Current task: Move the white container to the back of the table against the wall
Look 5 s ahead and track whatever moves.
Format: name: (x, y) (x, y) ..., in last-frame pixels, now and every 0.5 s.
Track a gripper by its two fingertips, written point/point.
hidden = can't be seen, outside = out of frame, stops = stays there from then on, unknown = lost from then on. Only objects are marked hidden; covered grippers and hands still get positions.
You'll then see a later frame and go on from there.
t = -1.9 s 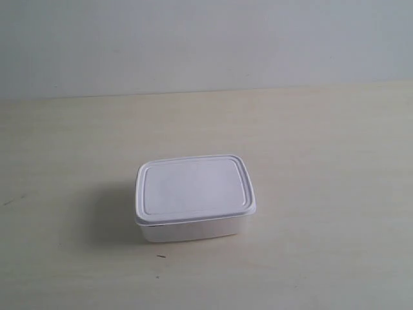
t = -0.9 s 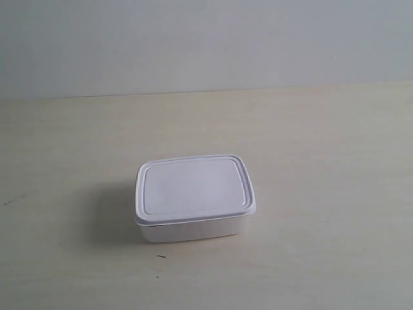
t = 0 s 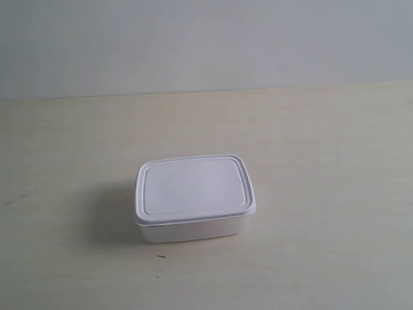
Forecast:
robot's left gripper: outside outside (25, 137)/(25, 137) (107, 200)/(107, 200) (115, 233)/(115, 233) (140, 251)/(141, 251) (143, 246)/(144, 246) (151, 250)/(151, 250) (152, 247)/(152, 247) (161, 235)/(162, 235) (170, 233)/(170, 233)
robot's right gripper: outside (408, 65)/(408, 65) (304, 127)/(305, 127) (252, 187)/(252, 187) (253, 225)/(253, 225) (250, 243)/(251, 243) (242, 232)/(243, 232) (219, 245)/(220, 245) (217, 246)/(217, 245) (217, 240)/(218, 240) (219, 231)/(219, 231)

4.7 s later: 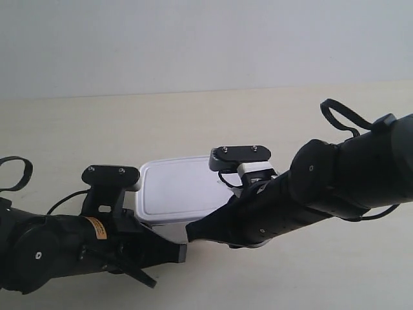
white lidded container: (195, 197) (197, 194) (202, 187) (195, 180) (193, 165) (193, 148) (192, 137) (186, 129) (179, 120) (180, 116) (183, 114)
robot's left gripper: (162, 245)/(162, 245) (170, 234)/(171, 234) (180, 229)/(180, 229) (171, 216)/(172, 216) (164, 197)/(165, 197) (172, 177)/(172, 177) (164, 167)/(165, 167) (169, 161)/(169, 161) (149, 139)/(150, 139) (158, 137)/(158, 137) (160, 140)/(160, 140)
robot's right gripper: (218, 237)/(218, 237) (219, 230)/(220, 230) (220, 220)/(220, 220) (222, 207)/(222, 207) (218, 184)/(218, 184) (211, 165)/(211, 165) (212, 155)/(213, 155) (201, 147)/(201, 147) (186, 129)/(186, 129) (185, 135)/(185, 135) (215, 128)/(215, 128)

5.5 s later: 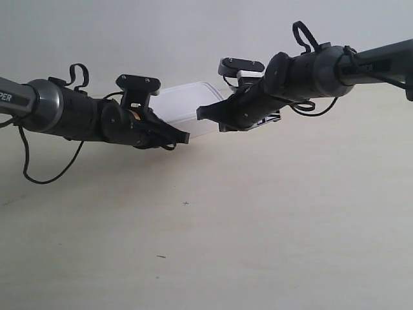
white lidded container: (185, 112) (184, 109) (183, 106) (178, 101) (176, 97) stops
robot's left gripper: (167, 136)/(168, 136) (169, 136)/(169, 136) (173, 127)/(174, 127) (161, 113)/(161, 113) (164, 104)/(165, 104) (165, 109)/(165, 109) (165, 111)/(165, 111) (166, 109)/(166, 109) (166, 110)/(166, 110) (155, 108)/(156, 108) (114, 103)/(115, 103)
robot's right gripper: (220, 129)/(220, 129) (221, 126)/(221, 126) (219, 122)/(219, 122) (212, 113)/(212, 112) (209, 109)/(209, 109) (209, 106)/(209, 106) (210, 105)/(210, 105) (211, 104)/(211, 104) (212, 103)/(212, 103) (210, 100)/(210, 100) (218, 98)/(218, 98)

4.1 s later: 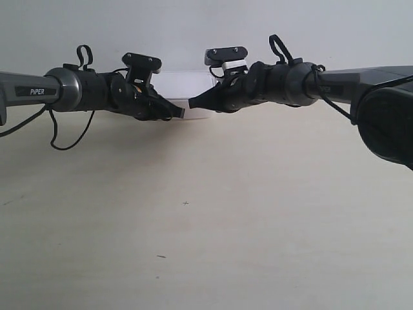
robot's left gripper: (166, 110)/(166, 110) (136, 105)/(136, 105) (112, 104)/(113, 104) (105, 87)/(105, 87) (102, 81)/(102, 81) (74, 90)/(74, 90) (41, 67)/(42, 67) outside outside outside outside
robot's right gripper: (212, 103)/(212, 103) (211, 104)/(211, 104) (218, 103)/(218, 103) (219, 88)/(219, 88) (245, 103)/(245, 103) (279, 98)/(280, 98) (346, 109)/(346, 109) (397, 167)/(397, 167) outside outside outside

